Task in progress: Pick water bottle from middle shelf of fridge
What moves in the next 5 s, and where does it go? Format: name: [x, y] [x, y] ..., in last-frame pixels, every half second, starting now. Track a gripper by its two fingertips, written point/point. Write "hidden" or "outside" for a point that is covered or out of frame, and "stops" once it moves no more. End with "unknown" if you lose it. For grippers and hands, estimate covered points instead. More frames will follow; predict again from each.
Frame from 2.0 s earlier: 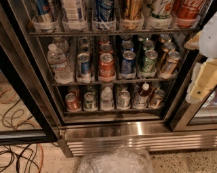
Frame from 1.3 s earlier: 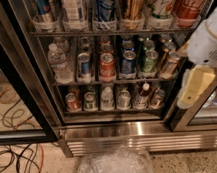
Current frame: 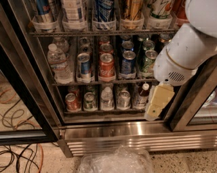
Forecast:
robot gripper with yellow fingers: [149, 119]/[155, 72] [130, 122]/[138, 70] [107, 116]/[126, 66] [102, 113]/[124, 63] [97, 111]/[122, 63] [74, 116]/[108, 71] [61, 113]/[102, 70] [56, 110]/[96, 69] [48, 108]/[91, 72] [44, 107]/[90, 77] [42, 105]/[92, 82]

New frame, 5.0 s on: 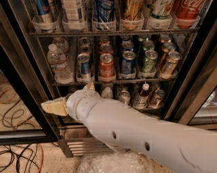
robot gripper with yellow fingers: [42, 105]/[92, 82] [39, 103]/[90, 81] [35, 96]/[84, 76] [35, 90]/[85, 74] [35, 87]/[85, 72] [32, 85]/[83, 72] [24, 84]/[77, 73] [24, 84]/[75, 73] [29, 83]/[70, 75] [35, 83]/[68, 78] [35, 83]/[66, 79]

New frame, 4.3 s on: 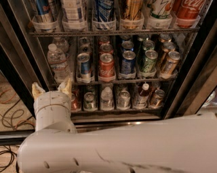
robot gripper with yellow fingers: [35, 83]/[68, 77] [35, 83]/[67, 79] [35, 83]/[65, 80] [36, 82]/[65, 81] [40, 79]/[67, 78] [41, 75]/[67, 74] [43, 72]/[69, 70] [46, 70]/[71, 68] [45, 67]/[70, 66] [47, 68]/[70, 66] [49, 68]/[70, 67]

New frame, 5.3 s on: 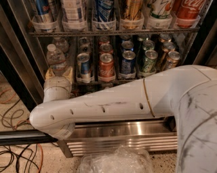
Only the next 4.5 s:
clear water bottle with white cap: [58, 64] [59, 64] [59, 65] [58, 65] [56, 66] [57, 62] [62, 59] [64, 60] [61, 62] [57, 64]
clear water bottle with white cap: [62, 50] [62, 50] [62, 50] [62, 50] [62, 51] [61, 56] [60, 59] stops
robot gripper with yellow fingers: [50, 68]/[71, 67] [51, 68]/[70, 67] [51, 68]/[70, 67] [48, 67]/[68, 65] [46, 67]/[66, 65] [46, 65]/[67, 62] [50, 63]/[72, 61] [53, 64]/[73, 62] [49, 69]/[68, 64] [46, 73]/[63, 66]

